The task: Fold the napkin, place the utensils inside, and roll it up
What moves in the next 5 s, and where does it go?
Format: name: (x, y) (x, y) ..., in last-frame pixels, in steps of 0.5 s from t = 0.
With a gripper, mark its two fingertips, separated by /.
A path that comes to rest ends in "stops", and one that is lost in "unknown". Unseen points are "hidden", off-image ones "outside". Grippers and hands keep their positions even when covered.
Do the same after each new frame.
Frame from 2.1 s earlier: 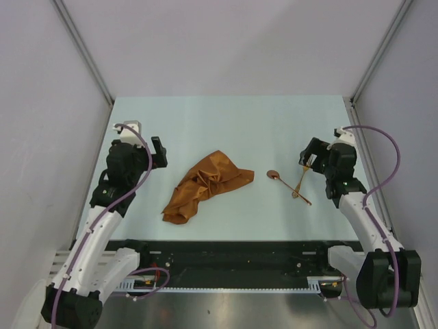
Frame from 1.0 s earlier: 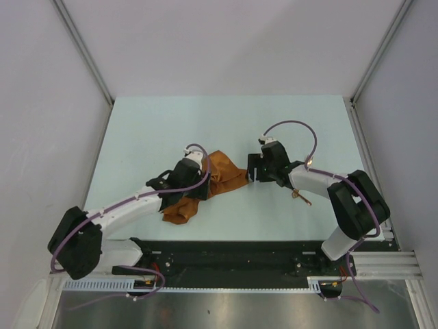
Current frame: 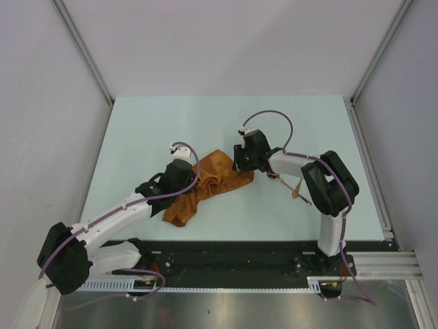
orange cloth napkin: (207, 186) (209, 166) (211, 147) (220, 149) (235, 167) stops
robot's left gripper: (187, 180)/(187, 180) (182, 177)/(182, 177) (161, 134)/(161, 134) (162, 131)/(162, 132) (183, 176)/(186, 178) (195, 149)/(209, 152) (207, 141)/(216, 143) (209, 143)/(215, 145) (210, 144)/(214, 145) (212, 148)/(212, 148) (196, 120)/(196, 120)
robot's right gripper: (233, 168)/(240, 167) (235, 170)/(235, 170) (248, 116)/(248, 116) (273, 107)/(273, 107) (293, 130)/(293, 130) (287, 140)/(287, 140) (285, 141)/(285, 141) (283, 143)/(283, 143) (282, 143)/(282, 143) (284, 142)/(284, 142) (286, 123)/(286, 123)

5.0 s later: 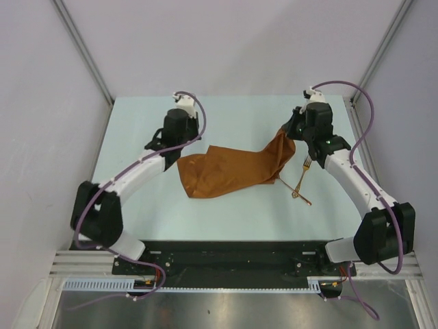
orange cloth napkin: (237, 167) (237, 166) (236, 168) (235, 166) (233, 159) (227, 143) (205, 126) (195, 154) (190, 155) stops
robot's left gripper: (198, 125)/(198, 125) (205, 147)/(213, 147) (206, 151)/(214, 151) (209, 150)/(216, 151) (209, 150)/(209, 150) (179, 107)/(179, 107) (94, 101)/(94, 101) (94, 95)/(94, 95) (117, 114)/(124, 112) (132, 115)/(154, 109) (237, 155)/(251, 162)
robot's right gripper: (285, 126)/(285, 126) (285, 125)/(285, 125) (282, 132)/(282, 132) (280, 134)/(280, 134) (281, 133)/(281, 133) (284, 103)/(284, 103) (311, 73)/(311, 73) (262, 64)/(262, 64) (223, 87)/(235, 85) (240, 102)/(258, 103) (273, 149)/(289, 153)

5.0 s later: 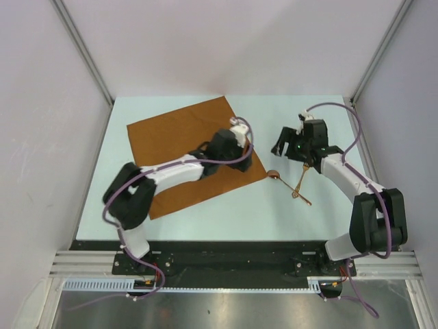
orange cloth napkin: (192, 156) (192, 156) (192, 156) (192, 156) (192, 156) (192, 156) (193, 157) (197, 160) (195, 160) (186, 155) (180, 151)
robot's left gripper: (237, 155)/(251, 162) (261, 167)/(268, 172) (265, 173)/(270, 176) (267, 172)/(271, 175) (266, 173)/(272, 176) (265, 173)/(269, 175) (266, 176)/(266, 176) (275, 187)/(275, 187) (239, 149)/(239, 149) (178, 132)/(178, 132) (155, 126)/(155, 126)
robot's right gripper: (273, 150)/(289, 154) (299, 144)/(316, 150) (307, 145)/(325, 153) (310, 144)/(328, 152) (312, 144)/(330, 152) (313, 143)/(330, 151) stops

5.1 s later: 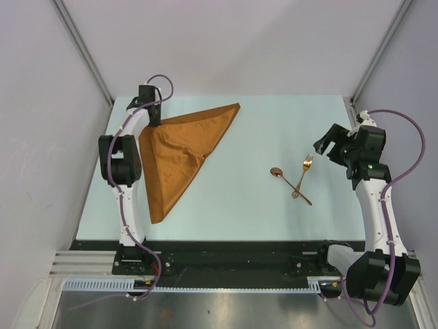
robot's left gripper: (154, 126)/(154, 126) (146, 127)/(146, 127) (142, 124)/(142, 124) (142, 123)/(142, 123) (140, 122)/(142, 122) (134, 120)/(149, 121) (159, 121)/(178, 117) (180, 175)/(198, 171) (177, 185)/(195, 181) (171, 192)/(189, 188) (167, 196)/(185, 191)
robot's right gripper: (316, 144)/(334, 153) (316, 145)/(334, 154) (317, 146)/(335, 154) (317, 147)/(335, 156) (315, 147)/(333, 156) (299, 143)/(317, 150) (259, 117)/(271, 123) (235, 114)/(243, 119) (224, 114)/(231, 120) (224, 113)/(229, 118) (224, 114)/(226, 117)

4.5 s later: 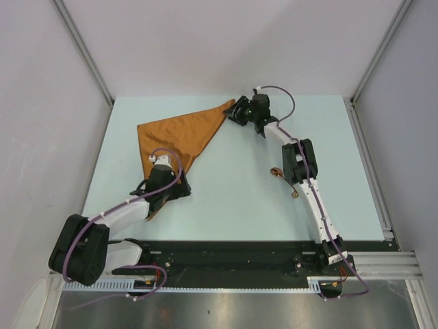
copper spoon: (289, 184) (289, 184) (289, 184) (289, 184) (289, 184) (289, 184) (289, 184) (288, 184) (270, 175) (254, 157) (246, 153)
robot's left gripper: (171, 192)/(189, 188) (167, 196)/(185, 191) (166, 196)/(185, 191) (166, 190)/(185, 185) (165, 140)/(186, 139) (164, 148)/(184, 146) (164, 149)/(184, 147) (164, 149)/(184, 147) (188, 154)/(205, 155) (218, 166)/(224, 168) (239, 167)/(239, 167)
robot's right gripper: (224, 113)/(229, 118) (224, 114)/(226, 117) (227, 115)/(227, 115) (227, 110)/(231, 115) (262, 111)/(272, 114) (272, 171)/(285, 171) (275, 177)/(289, 176) (277, 178)/(285, 177) (270, 172)/(270, 172) (251, 144)/(251, 144) (243, 139)/(243, 139)

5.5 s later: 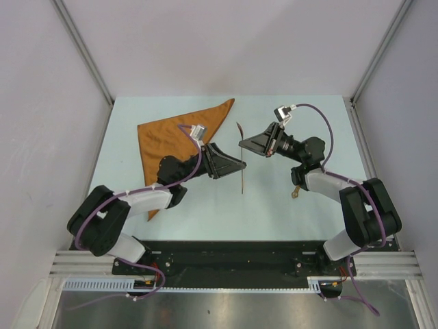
copper spoon: (242, 156) (241, 158) (242, 158) (221, 136) (192, 127) (180, 149) (182, 148) (184, 146) stops
robot's left gripper: (246, 163)/(245, 165) (247, 164)/(247, 165) (248, 165)/(248, 165) (230, 149)/(230, 149) (188, 136)/(188, 136) (177, 157)/(177, 157) (180, 157)/(180, 157) (181, 155)/(181, 155) (180, 153)/(180, 153) (175, 149)/(184, 153) (177, 137)/(195, 143)
robot's right gripper: (239, 142)/(239, 142) (238, 144)/(238, 144) (238, 144)/(238, 144) (244, 147)/(244, 149) (263, 148)/(267, 149) (265, 150)/(268, 152) (265, 152)/(269, 154) (265, 155)/(270, 156) (266, 157)/(272, 160) (268, 159)/(277, 163) (288, 159)/(304, 167)

